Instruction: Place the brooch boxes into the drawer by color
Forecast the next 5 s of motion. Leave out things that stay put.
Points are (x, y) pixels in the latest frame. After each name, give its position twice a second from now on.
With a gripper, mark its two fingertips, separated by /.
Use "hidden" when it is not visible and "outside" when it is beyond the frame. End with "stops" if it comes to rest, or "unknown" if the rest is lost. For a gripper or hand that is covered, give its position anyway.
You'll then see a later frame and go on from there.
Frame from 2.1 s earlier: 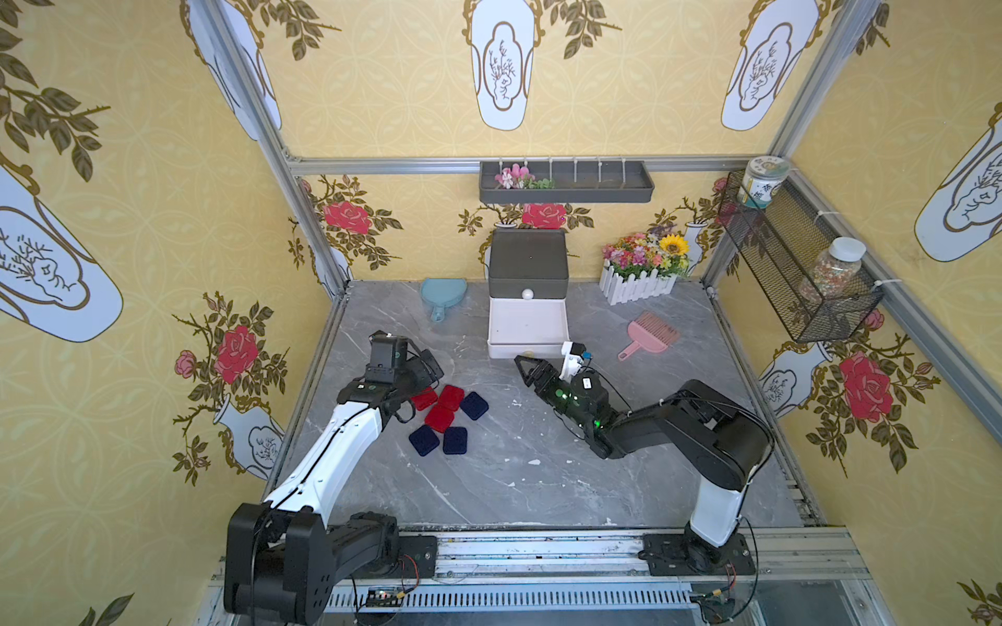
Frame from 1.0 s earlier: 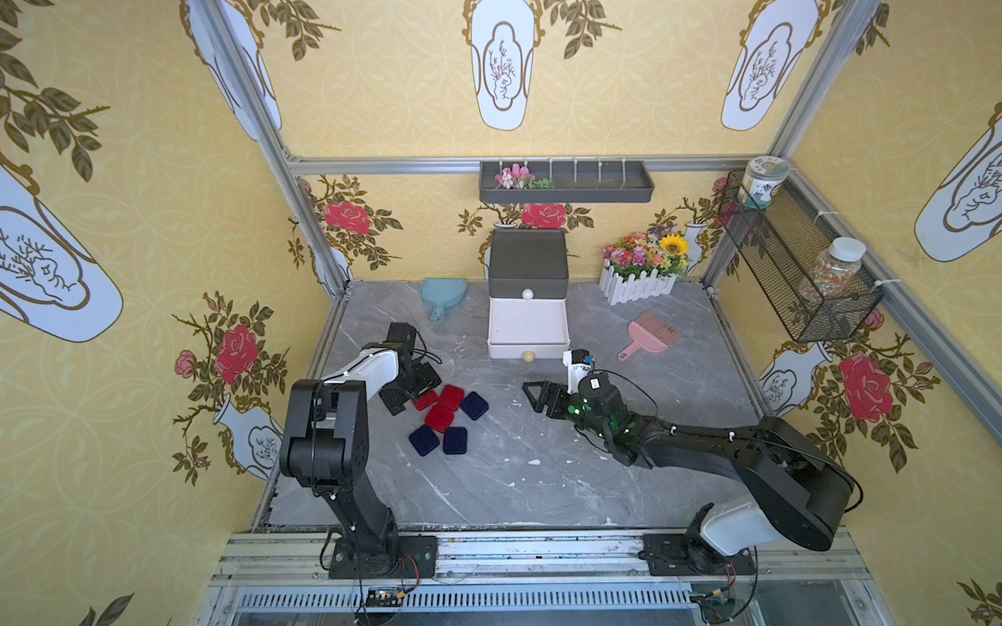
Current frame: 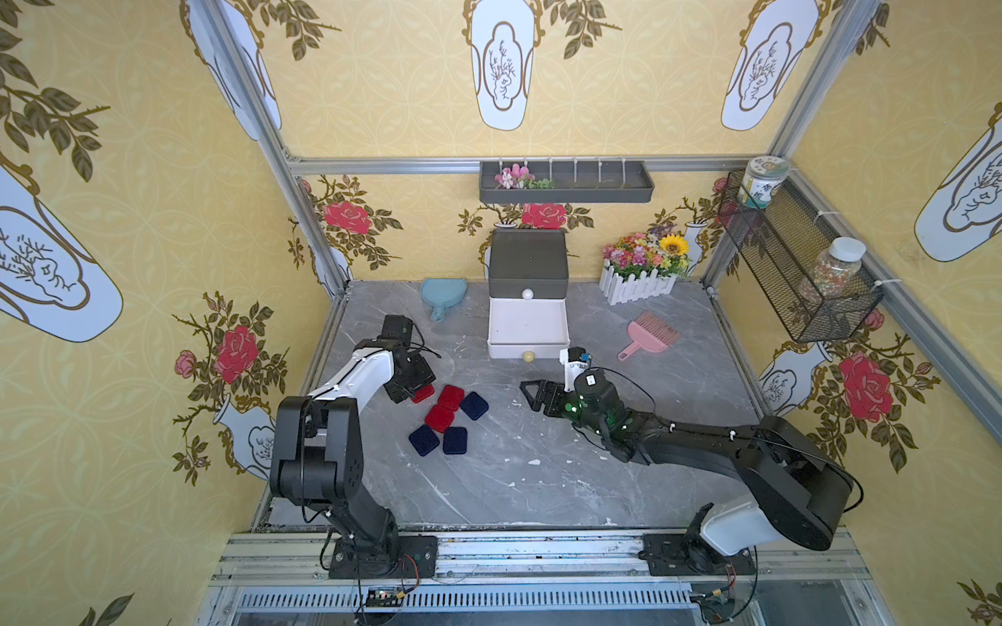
red brooch box: (421, 391) (447, 373) (468, 358) (468, 358) (487, 345) (506, 325) (508, 318) (503, 322) (505, 330) stops
robot's left gripper: (409, 393)/(429, 380) (441, 359)/(461, 346) (457, 359)/(476, 346) (457, 359)/(476, 346) (447, 360)/(480, 339) (399, 371)/(434, 349) (397, 374)/(431, 354) (399, 373)/(433, 353) stops
robot's right gripper: (521, 386)/(544, 390) (493, 392)/(513, 388) (472, 373)/(488, 369) (464, 363)/(476, 360) (474, 359)/(481, 358) (506, 326)/(514, 327) (501, 322)/(509, 323) (497, 324)/(507, 326) (500, 319)/(522, 323) (519, 319)/(521, 319) (522, 329)/(524, 328)

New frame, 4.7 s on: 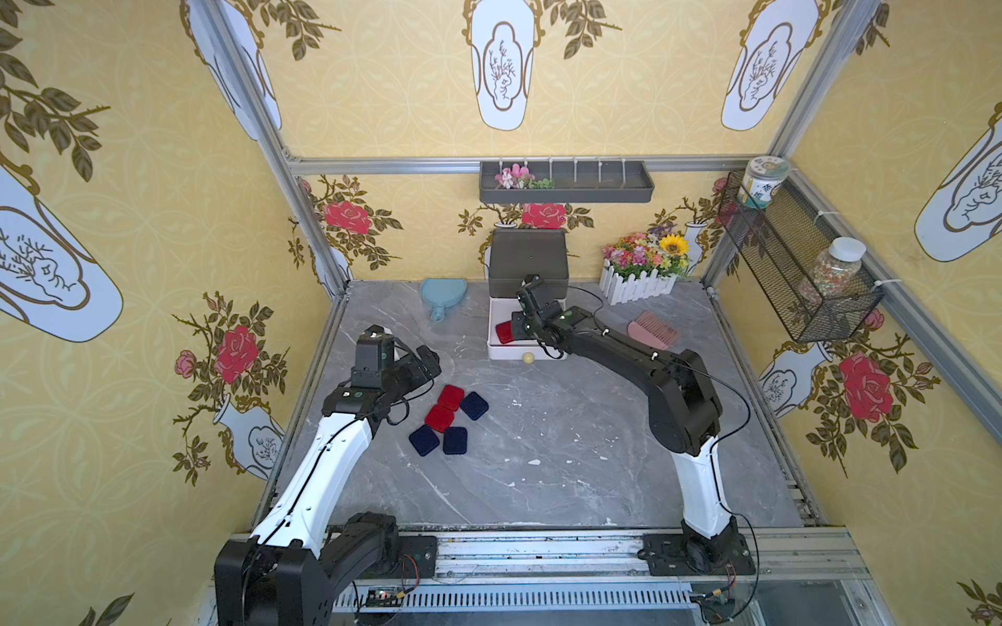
red brooch box: (451, 398) (451, 398) (451, 398) (451, 398) (451, 398) (451, 398) (448, 398) (449, 383) (453, 368) (470, 359) (473, 362)
robot's left gripper: (404, 377)/(437, 357) (406, 378)/(439, 357) (407, 379)/(440, 359) (417, 394)/(448, 374) (428, 396)/(458, 380) (433, 401)/(464, 388) (436, 403)/(463, 392) (433, 394)/(459, 383) (441, 368)/(467, 356) (457, 360)/(482, 347) (459, 361)/(483, 348)
robot's right gripper: (520, 323)/(522, 323) (521, 331)/(524, 330) (510, 329)/(520, 328) (515, 318)/(541, 314) (527, 345)/(555, 341) (536, 354)/(565, 351) (539, 357)/(568, 353) (541, 356)/(570, 354) (519, 368)/(546, 365) (473, 370)/(492, 367) (464, 366)/(475, 365)

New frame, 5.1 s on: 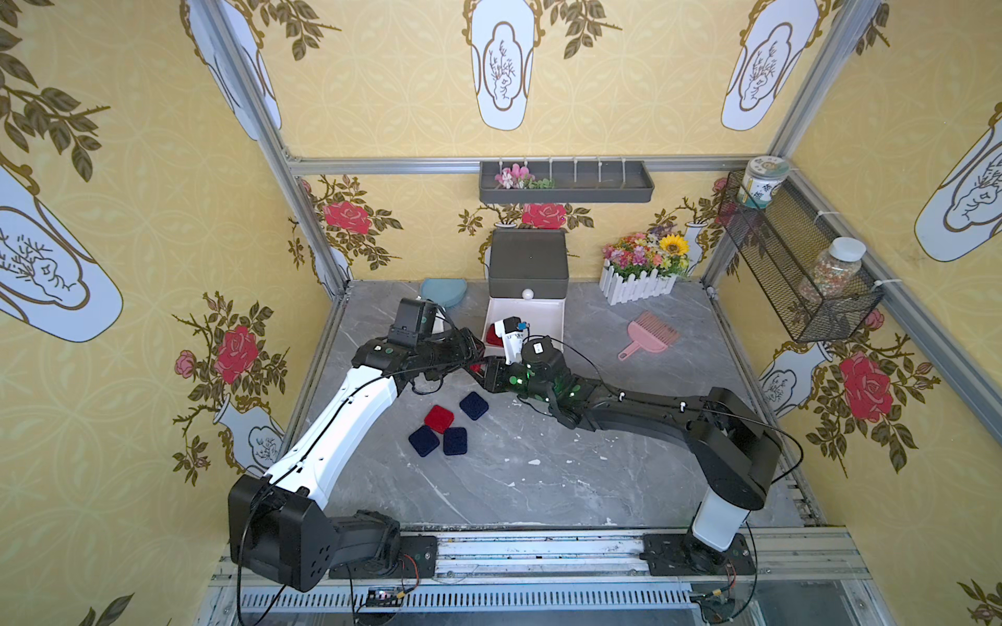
red brooch box: (474, 363) (479, 354) (531, 310) (528, 318) (526, 326) (524, 334) stops
robot's left gripper: (459, 361)/(484, 347) (440, 356)/(475, 337) (405, 359)/(439, 337) (410, 367)/(444, 347) (413, 367)/(447, 347) (414, 367)/(448, 347) (413, 366)/(447, 347) (412, 368)/(446, 348) (416, 376)/(450, 357) (416, 408)/(451, 390) (422, 422)/(458, 407)
robot's right gripper: (465, 365)/(472, 365) (475, 361)/(482, 361) (526, 317)/(533, 319) (521, 335)/(528, 337) (513, 335)/(529, 338) (515, 326)/(538, 328) (514, 325)/(516, 325) (524, 330)/(525, 330) (520, 333)/(533, 333) (526, 356)/(544, 355) (532, 370)/(550, 369)

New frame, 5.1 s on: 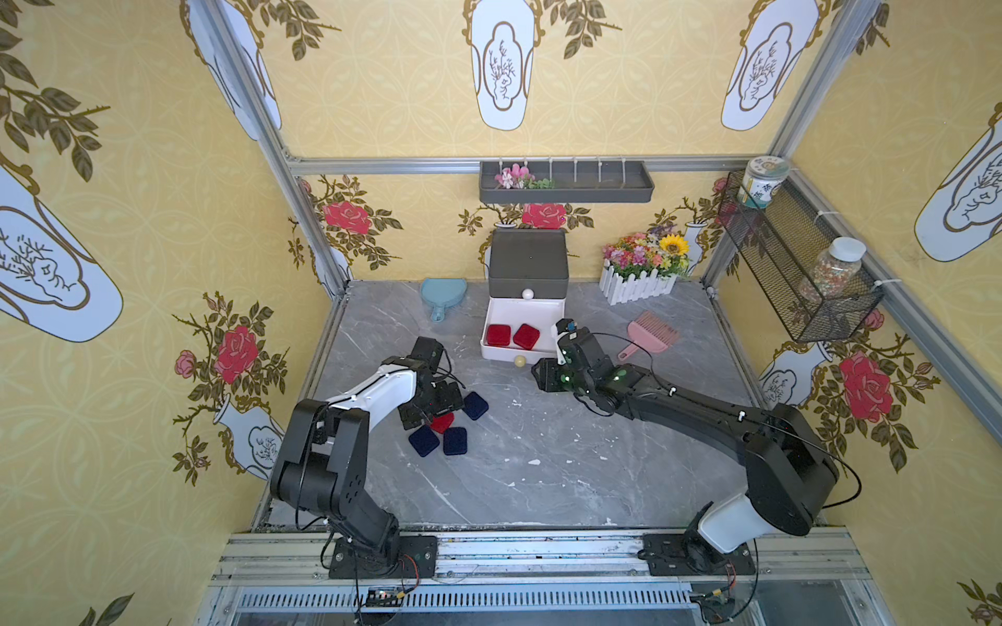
red brooch box: (440, 419) (441, 419) (438, 413) (454, 382) (468, 371) (480, 364) (500, 348) (539, 318) (544, 314) (546, 317) (547, 322)
robot's left gripper: (421, 422)/(458, 407) (426, 423)/(455, 412) (423, 416)/(451, 405) (436, 380)/(463, 368) (453, 371)/(478, 358) (457, 370)/(482, 357) (448, 368)/(481, 350) (421, 358)/(456, 340) stops
robot's right gripper: (532, 370)/(550, 370) (538, 372)/(556, 372) (539, 370)/(557, 371) (526, 373)/(545, 372) (476, 381)/(492, 376) (462, 376)/(474, 373) (473, 371)/(480, 369) (534, 324)/(541, 327) (539, 317)/(546, 321) (537, 317)/(548, 323) (538, 309)/(555, 317)

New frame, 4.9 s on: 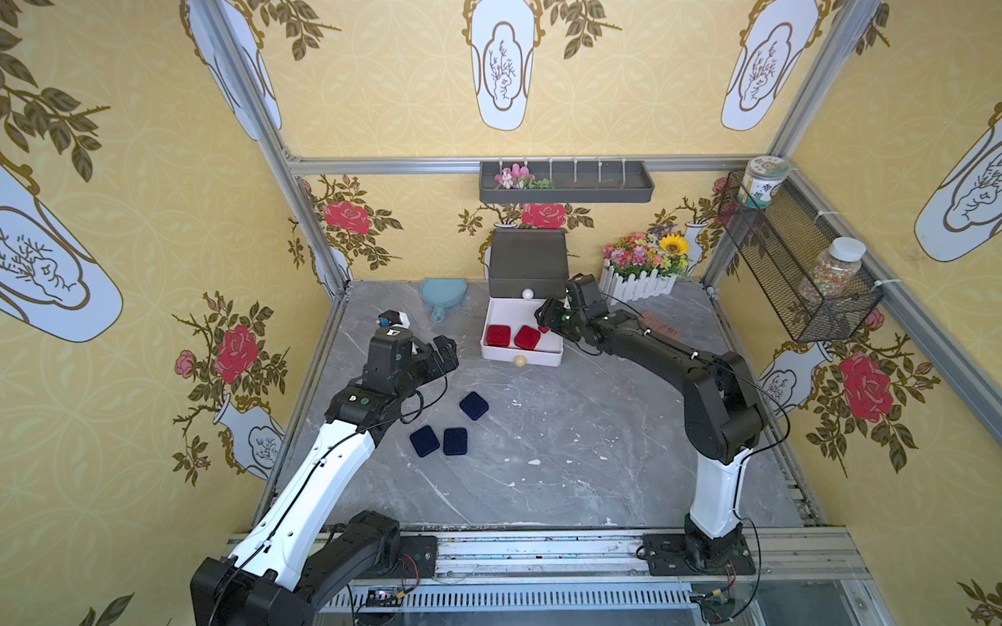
red brooch box: (498, 335) (498, 335) (498, 335) (498, 335) (498, 335) (498, 335) (498, 335) (498, 335) (501, 323) (503, 311) (503, 308)
red brooch box: (528, 338) (528, 338) (528, 338) (528, 338) (528, 338) (528, 338) (528, 338) (527, 337) (529, 324) (531, 312) (531, 310)
white drawer: (523, 332) (523, 332) (523, 332) (523, 332) (523, 332) (523, 332) (523, 332) (523, 331) (526, 322) (528, 313) (528, 311)
robot's right gripper: (536, 313)/(554, 322) (545, 315)/(547, 315) (553, 323)/(554, 324) (542, 313)/(543, 313) (532, 316)/(544, 318) (523, 360)/(542, 363) (516, 361)/(529, 365) (514, 359)/(524, 362) (521, 342)/(530, 345) (521, 324)/(535, 329) (557, 328)/(558, 329)

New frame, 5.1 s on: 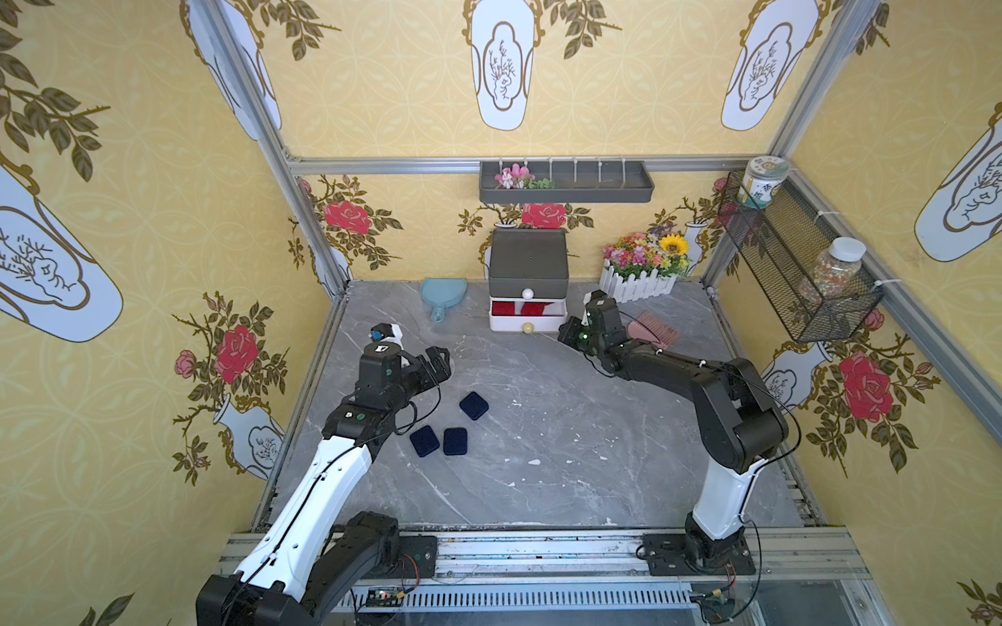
robot's right gripper: (560, 328)/(561, 328) (558, 319)/(559, 320) (560, 314)/(565, 318) (538, 338)/(548, 348) (528, 328)/(536, 338) (528, 323)/(535, 333) (524, 325)/(530, 335) (525, 324)/(530, 333) (527, 325)/(530, 331) (532, 343)/(535, 349) (533, 360)/(536, 366)

